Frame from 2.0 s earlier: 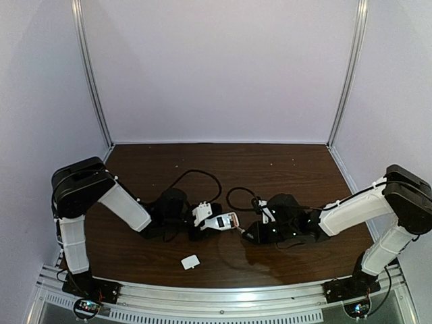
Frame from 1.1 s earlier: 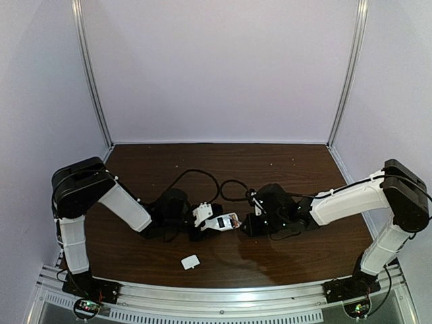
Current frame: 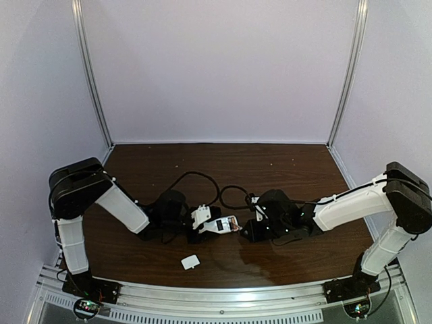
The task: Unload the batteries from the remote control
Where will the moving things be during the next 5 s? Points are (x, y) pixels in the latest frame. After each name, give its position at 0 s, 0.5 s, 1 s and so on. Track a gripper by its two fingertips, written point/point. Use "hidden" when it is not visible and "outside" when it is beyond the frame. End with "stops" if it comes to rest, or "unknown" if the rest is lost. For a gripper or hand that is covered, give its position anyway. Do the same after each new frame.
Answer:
black battery: (230, 224) (229, 225) (228, 229) (228, 238) stops
clear-handled screwdriver: (246, 232) (245, 234) (244, 234) (243, 234) (243, 233) (244, 227) (246, 219) (248, 218) (245, 220) (243, 219) (242, 218)
right gripper: (240, 233)/(242, 229) (240, 235)/(242, 232) (240, 235)/(242, 232) (239, 236)/(241, 233) (239, 235)/(241, 231) (241, 229)/(243, 226) (244, 222)/(246, 219) (245, 221)/(247, 217) (242, 221)/(244, 218) (240, 221)/(242, 217) (238, 220)/(240, 216)

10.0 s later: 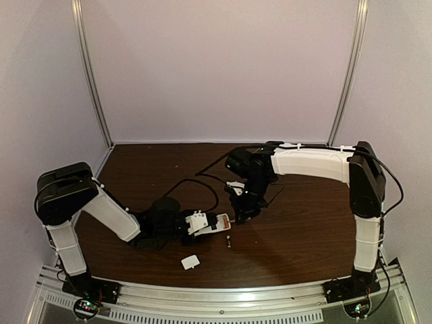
white remote control: (212, 225) (212, 224) (212, 224) (212, 224) (211, 223) (213, 222) (216, 219) (218, 210) (204, 202) (170, 210) (150, 220)
orange battery: (225, 221) (225, 221) (224, 222) (225, 230) (225, 238) stops
clear-handled screwdriver: (241, 219) (239, 220) (239, 221) (238, 227) (237, 231) (237, 223) (243, 206) (257, 187) (269, 178) (268, 190) (272, 195)
left gripper: (212, 216)/(214, 234) (212, 216)/(214, 233) (212, 216)/(214, 233) (212, 216)/(214, 232) (211, 215)/(213, 232) (213, 214)/(215, 231) (214, 211)/(217, 228) (214, 203)/(219, 219) (199, 196)/(208, 209) (163, 206)/(177, 213) (143, 219)/(158, 222)
right gripper: (238, 222)/(238, 218) (237, 223)/(237, 219) (236, 224)/(237, 220) (236, 230)/(237, 226) (235, 234)/(237, 230) (235, 226)/(237, 222) (240, 210)/(244, 207) (254, 192)/(258, 189) (264, 183)/(270, 181) (264, 195)/(269, 193) (267, 201)/(272, 198)

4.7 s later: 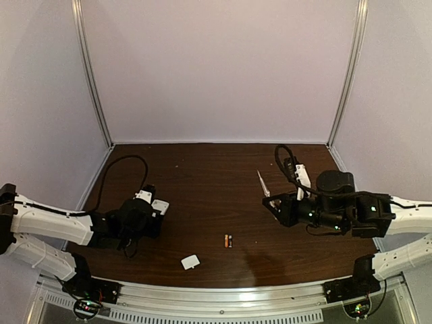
white remote control: (154, 213) (147, 227) (146, 229) stops
clear-handled screwdriver: (268, 196) (275, 194) (279, 194) (281, 194) (275, 195) (263, 200) (255, 206) (252, 209) (252, 209) (220, 192) (201, 197)
left gripper: (146, 211)/(162, 215) (139, 225)/(155, 227) (138, 228)/(155, 230) (135, 228)/(159, 231) (163, 210)/(175, 213) (202, 205)/(212, 215) (232, 197)/(239, 208) (247, 194)/(251, 203) (252, 197)/(254, 201) (221, 184)/(222, 186) (206, 198)/(208, 201)
right gripper: (263, 201)/(269, 198) (270, 201)/(276, 198) (274, 200)/(280, 198) (275, 200)/(281, 197) (270, 202)/(275, 199) (259, 208)/(264, 205) (251, 215)/(256, 211) (248, 217)/(253, 212) (246, 217)/(254, 211) (248, 213)/(266, 200) (252, 212)/(272, 200)

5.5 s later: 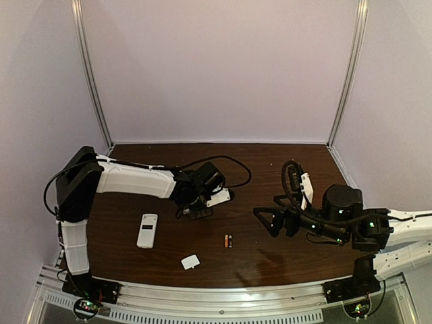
left gripper: (205, 209)/(206, 213) (205, 206)/(207, 213) (197, 196)/(201, 206) (156, 169)/(166, 171) (128, 172)/(140, 172) (117, 175)/(128, 175) (108, 177)/(119, 177) stops
right gripper: (254, 211)/(274, 198) (254, 210)/(275, 198) (254, 210)/(275, 198) (254, 209)/(275, 198) (259, 203)/(282, 194) (281, 192)/(304, 187) (305, 177)/(329, 177) (318, 176)/(340, 176) stops

